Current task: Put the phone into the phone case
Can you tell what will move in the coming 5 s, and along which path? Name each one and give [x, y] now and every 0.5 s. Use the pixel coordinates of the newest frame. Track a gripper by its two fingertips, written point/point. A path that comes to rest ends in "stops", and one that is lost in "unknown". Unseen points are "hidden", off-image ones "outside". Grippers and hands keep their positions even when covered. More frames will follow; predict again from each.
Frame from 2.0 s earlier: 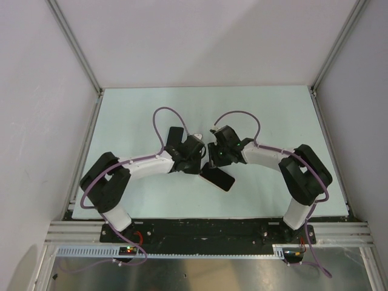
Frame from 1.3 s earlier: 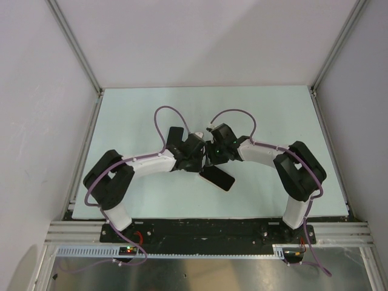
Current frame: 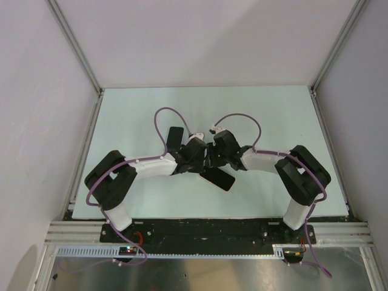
robot's left gripper: [202, 170]/[202, 170] [203, 170]/[203, 170] [203, 170]/[203, 170] [203, 169]/[203, 169] [203, 169]/[203, 169] [203, 170]/[203, 170] [204, 182]/[204, 182] [205, 187]/[205, 187] [199, 177]/[199, 177] stops
robot's right gripper: [206, 164]/[211, 163] [208, 164]/[214, 163] [210, 166]/[216, 166] [207, 164]/[211, 164] [208, 165]/[212, 165] [208, 165]/[217, 165] [227, 169]/[236, 170] [231, 175]/[235, 175] [228, 190]/[232, 189] [226, 190]/[229, 190] [225, 193]/[226, 193]

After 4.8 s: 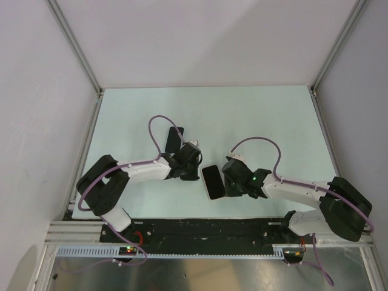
robot's left gripper: [197, 179]/[197, 179] [198, 179]/[198, 179] [198, 178]/[198, 178] [199, 178]/[199, 178] [201, 176]/[201, 176] [202, 176]/[202, 176] [211, 172]/[211, 172] stops
robot's right gripper: [225, 193]/[227, 193] [226, 193]/[226, 193] [227, 188]/[229, 188] [228, 179]/[229, 179] [223, 188]/[224, 188] [227, 172]/[229, 172] [227, 166]/[231, 167] [230, 167]/[233, 167] stops

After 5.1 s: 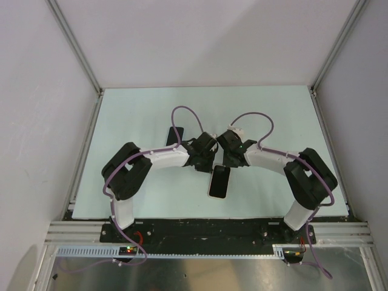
robot's left gripper: [212, 173]/[212, 173] [211, 173]/[211, 173] [212, 171]/[212, 171] [212, 171]/[212, 171] [212, 171]/[212, 171] [212, 171]/[212, 171] [212, 172]/[212, 172] [212, 172]/[212, 172] [212, 172]/[212, 172] [208, 169]/[209, 169] [181, 162]/[193, 161]
robot's right gripper: [228, 165]/[228, 165] [228, 164]/[231, 164] [231, 169]/[237, 170] [230, 169]/[235, 170] [227, 167]/[231, 168] [228, 168]/[232, 169] [229, 170]/[232, 170] [229, 171]/[231, 171] [229, 170]/[231, 170] [227, 177]/[243, 180] [216, 183]/[236, 187]

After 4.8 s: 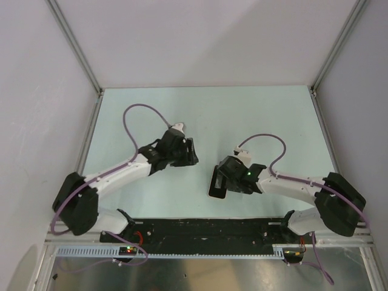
black phone in pale case: [219, 182] [219, 182] [219, 181] [214, 178] [210, 175] [211, 175] [211, 175] [209, 174] [208, 170] [207, 158] [206, 143]
robot's left gripper: [186, 161]/[198, 161] [178, 164]/[191, 162] [178, 163]/[190, 162] [175, 161]/[187, 159] [172, 167]/[183, 165] stops
robot's right gripper: [219, 184]/[239, 188] [210, 181]/[229, 184] [213, 182]/[226, 183] [215, 163]/[216, 163] [202, 163]/[221, 162] [199, 177]/[219, 172] [203, 180]/[222, 175] [204, 179]/[216, 177] [202, 175]/[217, 173] [202, 162]/[216, 161] [201, 144]/[214, 145]

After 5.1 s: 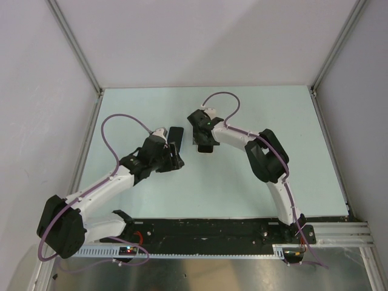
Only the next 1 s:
robot's left gripper: [171, 165]/[183, 163] [171, 165]/[183, 163] [167, 156]/[185, 153]
robot's right gripper: [200, 142]/[214, 142] [199, 141]/[217, 140] [212, 131]/[232, 133]

